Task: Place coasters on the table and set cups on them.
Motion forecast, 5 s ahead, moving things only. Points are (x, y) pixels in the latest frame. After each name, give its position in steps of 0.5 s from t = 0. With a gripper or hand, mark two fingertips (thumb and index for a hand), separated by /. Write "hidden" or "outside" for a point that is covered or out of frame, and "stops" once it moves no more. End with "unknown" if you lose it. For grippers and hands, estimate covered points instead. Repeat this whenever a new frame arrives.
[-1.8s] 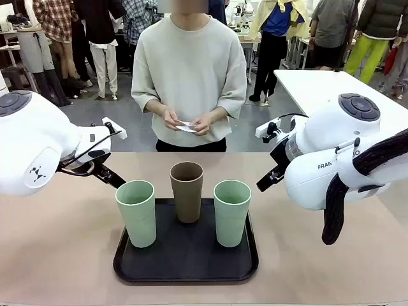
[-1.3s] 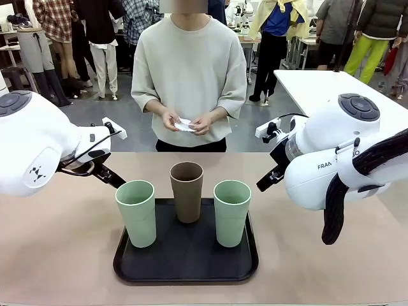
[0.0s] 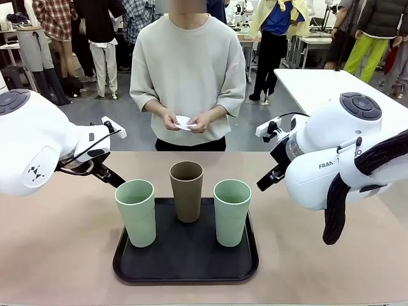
white paper coaster: (184, 126) (184, 127) (185, 128) (185, 128) (185, 127) (184, 126) (185, 126) (187, 127) (189, 128) (191, 127) (194, 149)
hand on the right: (188, 123)/(190, 128) (188, 124)/(189, 129) (188, 124)/(190, 129) (189, 125)/(190, 129) (189, 124)/(190, 128) (188, 124)/(190, 128) (190, 124)/(191, 128) (192, 125)/(194, 129) (195, 125)/(197, 129) (195, 126)/(196, 130) (198, 148)/(200, 153)
robot's left gripper: (123, 188)/(102, 174) (123, 188)/(102, 174) (95, 177)/(73, 162) (40, 201)/(25, 180) (49, 200)/(34, 184) (46, 165)/(45, 181) outside outside stops
robot's right gripper: (282, 173)/(260, 187) (282, 173)/(260, 187) (295, 171)/(273, 184) (338, 176)/(311, 194) (331, 177)/(306, 191) (341, 179)/(334, 166) (381, 171)/(386, 143) (390, 174)/(394, 146) stops

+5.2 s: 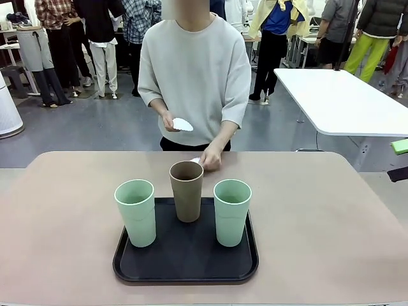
white paper coaster: (196, 164) (193, 173) stops
white paper coaster: (182, 124) (182, 124) (183, 122) (180, 122) (179, 122) (181, 122) (184, 121) (187, 121) stops
hand on the left: (173, 125)/(178, 130) (173, 125)/(178, 130) (174, 122)/(180, 126) (173, 123)/(177, 127) (173, 123)/(177, 127) (175, 123)/(180, 126) (179, 122)/(184, 126) (182, 121)/(187, 125) (184, 121)/(189, 125) stops
hand on the right: (201, 162)/(203, 169) (203, 168)/(205, 176) (200, 128)/(198, 136) (189, 124)/(190, 129) (186, 122)/(187, 127) (188, 122)/(189, 126) (191, 121)/(193, 125) (193, 120)/(196, 124) stops
robot's right gripper: (390, 176)/(392, 149) (390, 176)/(392, 149) (390, 176)/(392, 149) (390, 178)/(390, 157) (356, 147)/(351, 157) (340, 168)/(341, 187) (338, 179)/(338, 201) (334, 175)/(335, 196) (298, 166)/(302, 189) (290, 175)/(298, 198) (274, 161)/(285, 185)

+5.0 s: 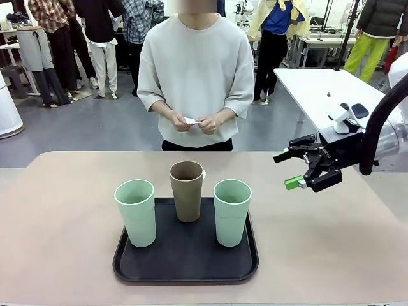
robot's right gripper: (274, 161)/(285, 185) (272, 184)/(287, 209) (269, 191)/(281, 216) (258, 195)/(268, 218) (250, 196)/(260, 219) (242, 197)/(250, 219) (233, 202)/(241, 224) (233, 203)/(241, 224) (232, 205)/(240, 227) (229, 211)/(238, 233) (227, 214)/(236, 236)

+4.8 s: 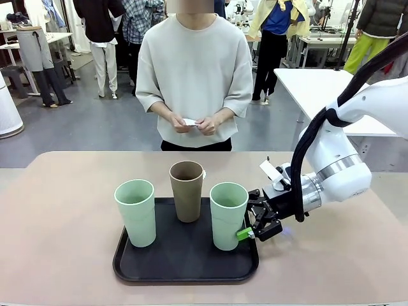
light green cup: (228, 215) (228, 215) (228, 215) (226, 215) (230, 194) (235, 173) (239, 151) (236, 102) (231, 94) (231, 94) (225, 111)
robot's right gripper: (227, 214)/(237, 236) (224, 215)/(234, 237) (219, 220)/(225, 234) (217, 220)/(224, 233) (220, 201)/(230, 221) (228, 156)/(237, 174) (229, 155)/(237, 172) (227, 107)/(234, 121) (224, 100)/(229, 110) (224, 99)/(229, 109) (211, 123)/(218, 135)

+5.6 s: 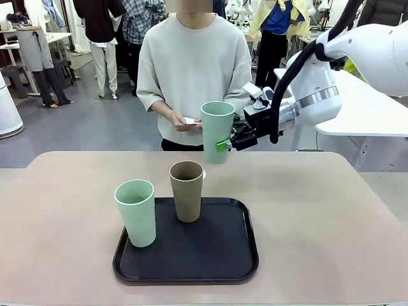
light green cup: (217, 131) (213, 136) (211, 137) (209, 138) (202, 144) (198, 149) (195, 150) (192, 151) (190, 152) stops
robot's right gripper: (210, 135)/(217, 147) (206, 141)/(211, 153) (206, 140)/(212, 152) (203, 140)/(208, 152) (196, 147)/(201, 159) (192, 152)/(197, 163) (193, 150)/(197, 161) (192, 152)/(196, 163) (185, 153)/(188, 163) (187, 153)/(190, 163) (187, 156)/(190, 166)

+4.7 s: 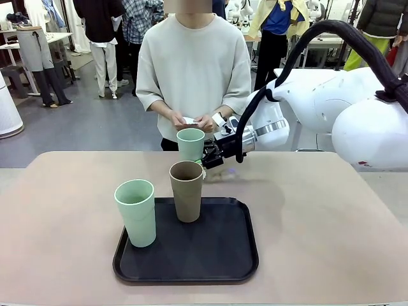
robot's right gripper: (187, 156)/(191, 166) (187, 156)/(190, 166) (187, 156)/(191, 166) (188, 156)/(192, 167) (188, 156)/(192, 167) (191, 156)/(194, 167) (197, 154)/(200, 165) (211, 157)/(214, 167) (254, 150)/(253, 163) (278, 138)/(275, 152) (280, 139)/(276, 153)

